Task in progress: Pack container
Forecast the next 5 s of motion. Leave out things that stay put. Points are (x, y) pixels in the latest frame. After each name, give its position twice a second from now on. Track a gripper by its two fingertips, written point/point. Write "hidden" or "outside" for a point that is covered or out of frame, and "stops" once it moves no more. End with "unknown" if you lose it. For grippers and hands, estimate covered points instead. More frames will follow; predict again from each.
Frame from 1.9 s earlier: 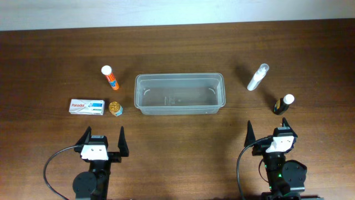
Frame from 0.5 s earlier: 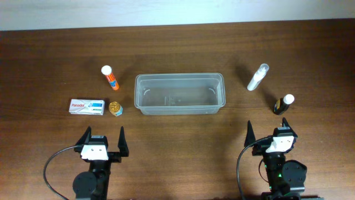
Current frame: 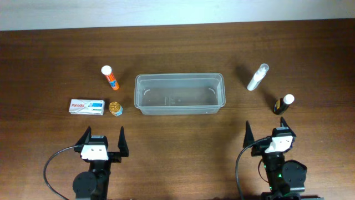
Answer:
white spray bottle: (258, 77) (258, 77) (258, 77) (258, 77) (258, 77) (258, 77) (258, 77) (258, 77) (259, 79) (261, 70) (237, 65)
right gripper: (247, 121)/(282, 117) (246, 98)/(281, 97) (245, 76)/(280, 77) (249, 60)/(282, 67) (253, 58)/(284, 72) (251, 62)/(279, 76) (252, 65)/(277, 77) (252, 71)/(270, 79) (254, 73)/(267, 80) (257, 64)/(270, 69) (233, 60)/(246, 61)

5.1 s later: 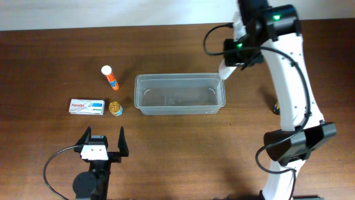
white spray bottle: (231, 64) (214, 79) (213, 83) (212, 85) (213, 86) stops
right gripper: (226, 59)/(240, 60) (206, 76)/(221, 76) (205, 81)/(219, 80) (204, 84)/(218, 82) (203, 82)/(222, 79) (203, 79)/(227, 76) (226, 81)/(252, 82) (265, 84)/(292, 91) (290, 91)/(317, 103) (279, 98)/(300, 108) (281, 98)/(293, 104)

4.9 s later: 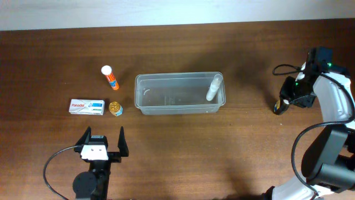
dark bottle with white cap: (283, 104) (283, 105) (279, 108) (257, 101) (235, 94) (216, 89) (212, 94) (212, 95) stops
right gripper: (281, 98)/(293, 104) (282, 98)/(293, 103) (279, 99)/(290, 105) (255, 94)/(268, 97) (231, 88)/(245, 89) (211, 84)/(226, 84) (206, 88)/(220, 88) (205, 92)/(219, 91) (206, 92)/(219, 92) (204, 93)/(217, 93) (203, 93)/(216, 94)

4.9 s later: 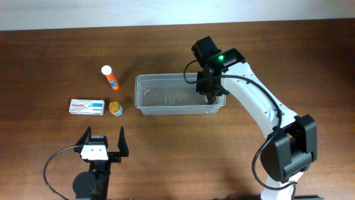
left gripper: (89, 127)/(122, 126) (89, 127)/(122, 126) (89, 127)/(122, 126) (89, 127)/(122, 126) (89, 127)/(122, 126) (89, 127)/(122, 126) (89, 127)/(122, 126) (89, 127)/(122, 126) (87, 126)/(120, 125) (74, 121)/(111, 118) (76, 112)/(112, 109)
right gripper: (204, 93)/(216, 93) (202, 94)/(215, 94) (201, 94)/(214, 94) (199, 93)/(215, 93) (198, 91)/(219, 90) (195, 89)/(219, 86) (190, 87)/(217, 83) (234, 58)/(267, 60) (288, 48)/(322, 59) (303, 49)/(337, 61) (304, 49)/(338, 61)

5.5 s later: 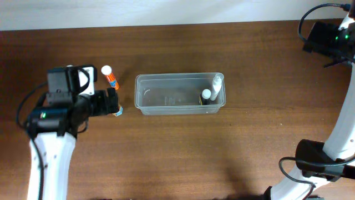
left gripper: (83, 103)/(116, 99) (98, 106)/(123, 103) (101, 102)/(125, 100) (101, 105)/(124, 100) (104, 110)/(126, 102) (106, 113)/(128, 104) (107, 113)/(124, 106) stops

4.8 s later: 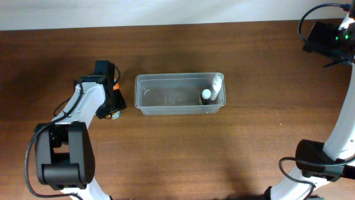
left gripper: (107, 113)/(123, 106) (107, 113)/(123, 106) (108, 114)/(121, 109) (106, 112)/(118, 107) (106, 101)/(120, 97) (117, 90)/(132, 87) (135, 88)/(149, 87) (147, 90)/(160, 90) (150, 94)/(162, 95) stops

